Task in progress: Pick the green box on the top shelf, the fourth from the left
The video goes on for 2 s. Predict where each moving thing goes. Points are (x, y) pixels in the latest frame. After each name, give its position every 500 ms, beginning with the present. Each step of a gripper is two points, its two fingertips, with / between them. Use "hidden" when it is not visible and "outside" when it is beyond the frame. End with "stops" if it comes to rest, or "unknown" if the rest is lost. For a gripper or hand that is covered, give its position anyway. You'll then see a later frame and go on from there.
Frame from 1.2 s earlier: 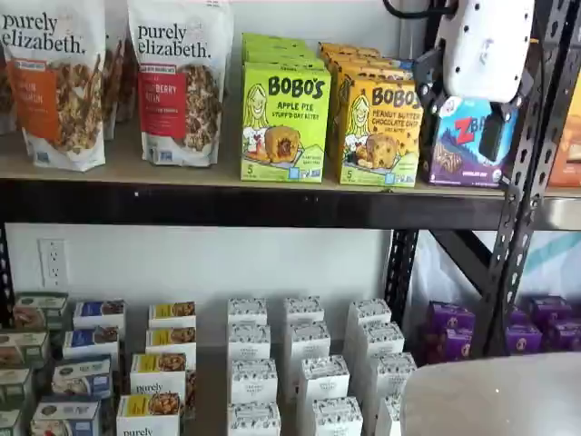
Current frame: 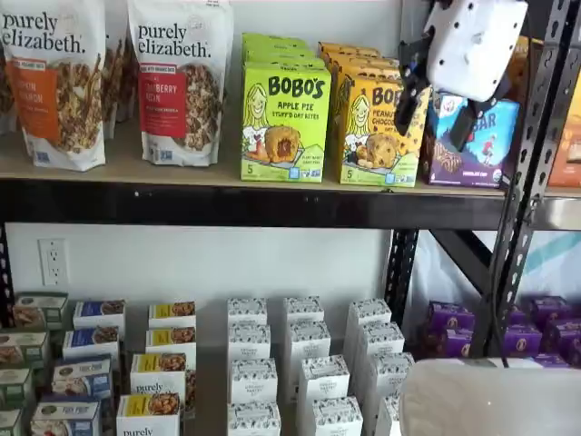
white gripper with black fingers: (401, 132)/(457, 149) (378, 113)/(434, 125) (349, 91)/(405, 104) (331, 76)/(386, 88) (320, 69)/(375, 83)

